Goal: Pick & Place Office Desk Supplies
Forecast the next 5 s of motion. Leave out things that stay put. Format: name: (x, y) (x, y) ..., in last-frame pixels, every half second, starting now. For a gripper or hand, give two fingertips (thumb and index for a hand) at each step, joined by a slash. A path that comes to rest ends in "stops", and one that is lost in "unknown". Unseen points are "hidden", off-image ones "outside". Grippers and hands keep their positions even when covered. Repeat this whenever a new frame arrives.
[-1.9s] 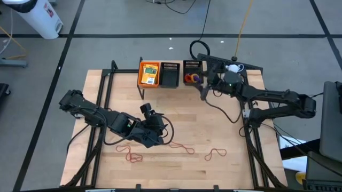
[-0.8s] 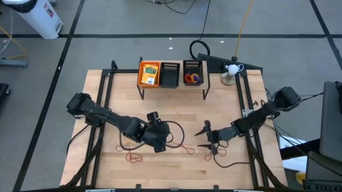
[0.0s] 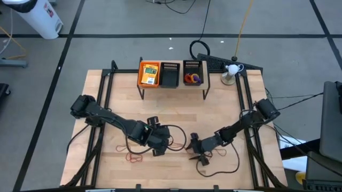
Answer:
red rubber band: (181, 148) (180, 146) (180, 145) (178, 143) (178, 134) (186, 97) (180, 78) (173, 73) (173, 73) (168, 78) (168, 78)
robot's left gripper: (163, 131)/(165, 139) (163, 132)/(164, 140) (162, 132)/(164, 141) (162, 132)/(164, 141) (161, 133)/(163, 142) (160, 134)/(162, 143) (160, 134)/(162, 143) (160, 133)/(162, 142) (160, 133)/(162, 142) (162, 133)/(163, 142) (161, 121)/(161, 129)
robot's right gripper: (188, 159)/(185, 150) (183, 149)/(183, 141) (185, 144)/(185, 137) (184, 141)/(184, 141) (183, 132)/(183, 132) (195, 92)/(195, 92) (186, 74)/(186, 74) (172, 59)/(172, 59) (174, 58)/(176, 53) (178, 87)/(178, 77) (190, 126)/(189, 117)

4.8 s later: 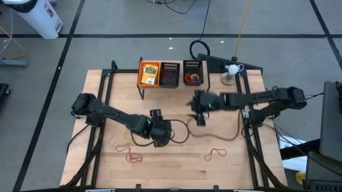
yellow rubber band: (167, 113) (167, 113) (167, 113) (167, 113) (167, 114) (173, 117) (172, 102) (170, 83) (169, 72) stops
robot's left gripper: (164, 122)/(165, 130) (167, 125)/(168, 133) (167, 120)/(168, 128) (163, 118)/(164, 124) (161, 122)/(162, 122) (174, 122)/(174, 122) (174, 106)/(174, 106) (172, 80)/(172, 80) (169, 66)/(169, 66) (171, 65)/(171, 65) (173, 65)/(173, 65)
robot's right gripper: (186, 113)/(186, 104) (194, 132)/(193, 124) (196, 131)/(195, 123) (195, 130)/(194, 123) stops

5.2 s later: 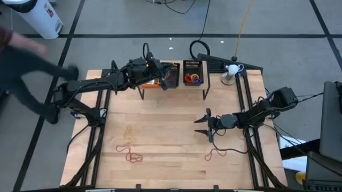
yellow rubber band: (171, 70) (171, 73) (170, 74) (171, 74) (171, 76) (171, 80) stops
white trash can: (36, 14) (36, 14) (36, 14) (36, 14) (35, 14) (33, 18) (28, 38) (24, 58) (15, 118) (11, 154) hidden
human hand: (46, 49)/(49, 55) (16, 21)/(15, 26) (9, 5)/(7, 9) (15, 5)/(15, 10) (20, 7)/(19, 11) (25, 9)/(22, 12) (30, 20)/(26, 24) (34, 30)/(30, 36) outside outside outside
robot's left gripper: (173, 65)/(173, 65) (173, 66)/(173, 66) (173, 66)/(173, 66) (173, 67)/(173, 67) (170, 63)/(170, 63) (168, 64)/(170, 66) (167, 88)/(167, 91) (149, 117)/(150, 120) (136, 129)/(137, 132) (128, 137)/(129, 140) (122, 137)/(123, 139)

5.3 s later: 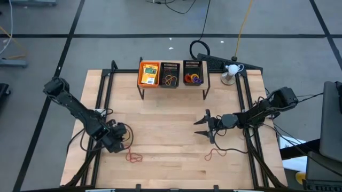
yellow rubber band: (129, 134) (129, 134) (130, 135) (131, 136) (139, 132) (157, 107) (165, 77) (170, 75) (173, 78) stops
robot's left gripper: (123, 136)/(124, 138) (123, 135)/(124, 138) (124, 137)/(125, 140) (125, 138)/(125, 138) (143, 129)/(143, 129) (161, 101)/(161, 101) (168, 73)/(168, 73) (173, 72)/(173, 72) (173, 71)/(175, 73) (169, 66)/(173, 72) (162, 107)/(162, 113)

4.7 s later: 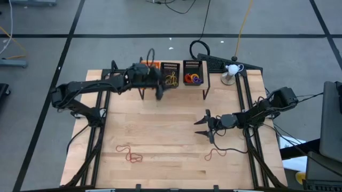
red rubber band: (125, 151) (125, 151) (125, 151) (125, 151) (125, 151) (125, 151) (129, 148) (141, 135) (152, 118) (164, 97) (170, 89)
robot's left gripper: (171, 78)/(173, 85) (150, 124)/(151, 130) (135, 133)/(137, 139) (127, 145)/(128, 152) (125, 146)/(124, 153) (125, 143)/(125, 149) (127, 145)/(127, 145) (138, 132)/(138, 132) (148, 113)/(148, 113) (160, 89)/(160, 89) (167, 82)/(167, 82)
robot's right gripper: (194, 131)/(193, 124) (194, 132)/(193, 124) (194, 132)/(193, 125) (194, 132)/(193, 124) (193, 125)/(194, 119) (193, 122)/(194, 116) stops

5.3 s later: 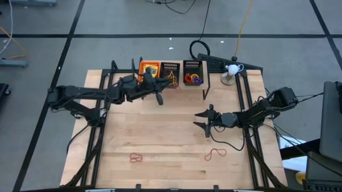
red rubber band: (174, 85) (175, 81) (175, 81) (174, 83) (173, 78) (171, 77) (170, 78) stops
robot's left gripper: (172, 80)/(172, 80) (174, 75)/(174, 75) (174, 77)/(174, 77) (174, 80)/(174, 80) (171, 72)/(171, 72) (169, 69)/(170, 70) (173, 70)/(175, 74) (155, 97)/(155, 103) (149, 111)/(151, 117) stops
robot's right gripper: (192, 121)/(194, 115) (193, 122)/(194, 115) (193, 122)/(194, 115) (192, 121)/(194, 115) (192, 121)/(194, 115) (192, 121)/(194, 115) (192, 121)/(194, 115) (195, 137)/(194, 129) (199, 150)/(198, 142) (207, 153)/(206, 146) (211, 153)/(209, 146)

